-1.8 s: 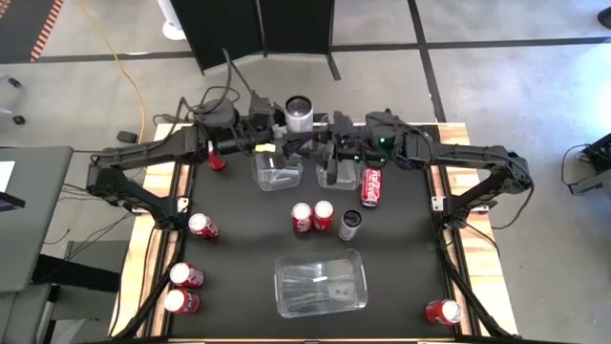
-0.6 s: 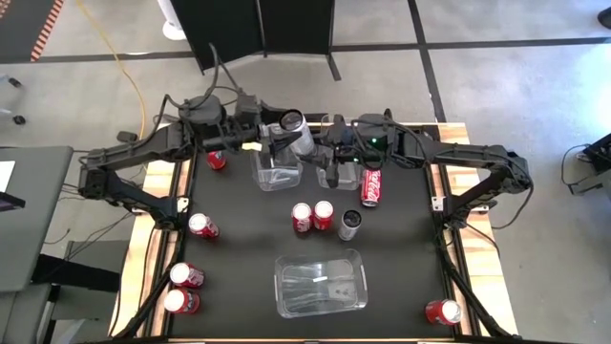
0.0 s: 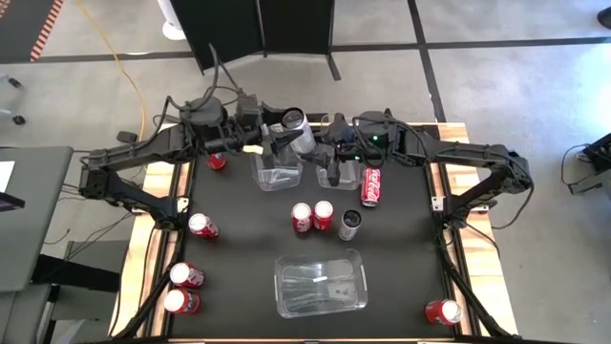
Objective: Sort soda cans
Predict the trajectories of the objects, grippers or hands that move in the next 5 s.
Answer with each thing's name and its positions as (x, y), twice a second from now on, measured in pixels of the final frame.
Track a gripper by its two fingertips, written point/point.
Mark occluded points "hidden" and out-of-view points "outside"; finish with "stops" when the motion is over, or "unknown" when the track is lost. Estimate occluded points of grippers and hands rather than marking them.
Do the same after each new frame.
silver soda can: (299, 131) (287, 119) (283, 140) (273, 149) (269, 150) (264, 149) stops
robot's left gripper: (295, 109)/(301, 126) (284, 99)/(295, 113) (283, 127)/(293, 137) (268, 138)/(279, 146) (266, 137)/(277, 145) (260, 137)/(272, 144) (257, 137)/(273, 146) (243, 134)/(259, 146) (233, 178)/(245, 190) (292, 197)/(300, 212) (334, 199)/(337, 223)
robot's right gripper: (302, 156)/(305, 142) (319, 131)/(330, 110) (334, 117)/(347, 100) (338, 110)/(351, 95) (339, 112)/(352, 96) (340, 112)/(353, 97) (340, 111)/(354, 97) (341, 127)/(350, 115) (336, 155)/(342, 139) (363, 203)/(365, 183) (375, 205)/(381, 183)

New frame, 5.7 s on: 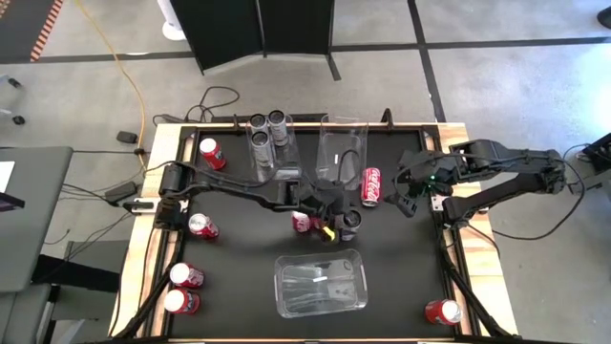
silver soda can: (349, 225) (350, 223) (340, 198) (311, 175) (278, 153) (276, 155) (276, 152) (276, 149) stops
robot's left gripper: (357, 206)/(355, 233) (355, 210)/(355, 230) (348, 186)/(351, 202) (301, 135)/(311, 149) (290, 135)/(301, 145) (285, 138)/(296, 148) (284, 135)/(294, 145) (283, 131)/(294, 141) (282, 129)/(296, 142) (278, 118)/(293, 130) (272, 118)/(288, 116)
robot's right gripper: (384, 200)/(393, 181) (383, 198)/(393, 180) (383, 193)/(392, 174) (379, 189)/(389, 169) (380, 189)/(390, 170) (377, 182)/(388, 163) (377, 182)/(388, 163) (377, 182)/(388, 164) (372, 177)/(384, 160) (371, 159)/(387, 146) (380, 125)/(401, 117)

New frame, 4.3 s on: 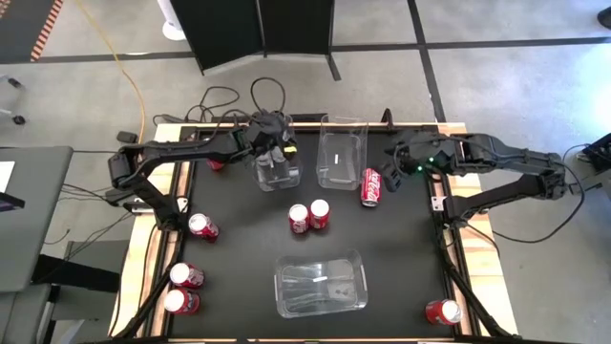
red Coca-Cola can: (370, 187) (370, 187) (370, 187) (370, 187) (370, 187) (370, 187) (370, 187) (369, 187) (366, 179) (364, 171) (368, 163)
robot's left gripper: (283, 122)/(297, 135) (266, 124)/(284, 130) (268, 106)/(284, 108) (252, 100)/(271, 101) (230, 112)/(249, 126) (256, 146)/(268, 163) (288, 158)/(296, 176) stops
robot's right gripper: (370, 167)/(384, 152) (374, 137)/(392, 128) (394, 115)/(417, 109) (379, 120)/(401, 114) (357, 135)/(374, 128) (357, 163)/(371, 150) (367, 190)/(385, 183) (364, 194)/(382, 192) (358, 190)/(376, 189) (361, 183)/(379, 183) (363, 175)/(381, 175)

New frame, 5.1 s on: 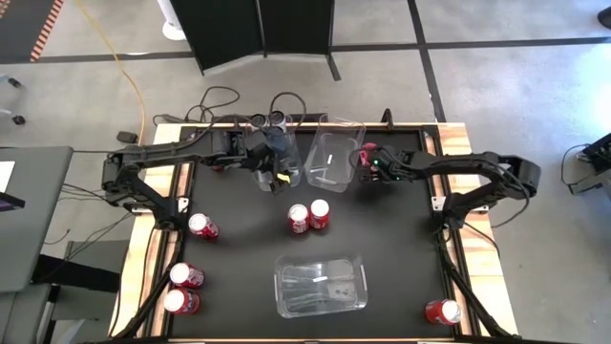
red Coca-Cola can: (368, 161) (368, 156) (370, 153) (370, 173) (363, 177) (358, 180) (353, 183) (350, 183) (350, 179) (350, 178) (350, 173)
robot's left gripper: (286, 154)/(293, 173) (285, 151)/(293, 170) (287, 144)/(295, 163) (303, 149)/(306, 169) (334, 153)/(331, 175) (343, 157)/(338, 178) (342, 155)/(335, 181) (345, 156)/(339, 179) (345, 157)/(339, 178) stops
robot's right gripper: (362, 174)/(380, 174) (361, 165)/(378, 163) (366, 164)/(379, 162) (372, 185)/(381, 183) (371, 187)/(378, 187) (355, 190)/(360, 191) (357, 195)/(360, 195) (356, 191)/(358, 192) (356, 186)/(358, 187) (355, 185)/(357, 188) (355, 179)/(358, 182)

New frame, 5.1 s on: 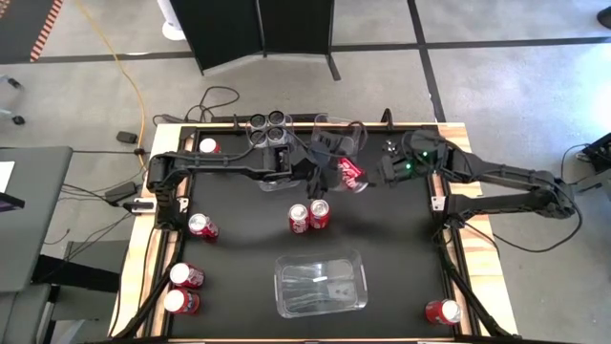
red Coca-Cola can: (350, 172) (351, 154) (352, 147) (352, 143) (353, 138) (350, 129) (334, 130) (329, 135) (328, 133) stops
robot's left gripper: (347, 154)/(341, 175) (344, 147)/(348, 168) (347, 142)/(353, 161) (347, 140)/(355, 157) (346, 137)/(355, 156) (321, 134)/(332, 155) (291, 130)/(302, 153) (285, 116)/(299, 138) (286, 119)/(300, 140) (290, 127)/(303, 149) (285, 146)/(295, 169)
robot's right gripper: (355, 178)/(357, 181) (379, 133)/(379, 130) (369, 140)/(376, 125) (351, 145)/(360, 129) (353, 138)/(360, 126) (345, 127)/(356, 116) (328, 125)/(339, 116) (322, 130)/(332, 120) (320, 128)/(332, 117) (318, 128)/(331, 115) (320, 116)/(335, 106)

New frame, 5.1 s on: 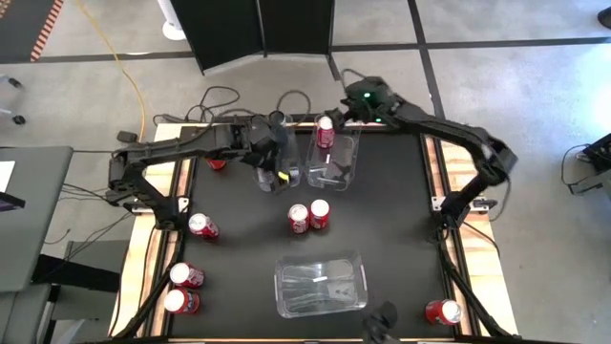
red Coca-Cola can: (299, 219) (299, 219) (299, 219) (299, 219) (299, 219) (299, 218) (299, 216) (300, 208) (301, 197) (301, 188) (300, 185)
robot's left gripper: (288, 158)/(295, 181) (291, 197)/(290, 220) (296, 203)/(295, 226) (298, 205)/(298, 227) (293, 206)/(293, 228) (302, 208)/(303, 229) (305, 210)/(306, 228) (303, 203)/(303, 221) (308, 190)/(307, 210) (307, 185)/(307, 204) (307, 181)/(308, 199)
robot's right gripper: (324, 112)/(340, 102) (337, 133)/(349, 122) (333, 166)/(348, 151) (331, 181)/(348, 168) (326, 175)/(342, 163) (325, 171)/(340, 160) (325, 162)/(341, 152) (321, 185)/(332, 168) (307, 197)/(315, 176) (296, 195)/(304, 171) (295, 188)/(301, 172)

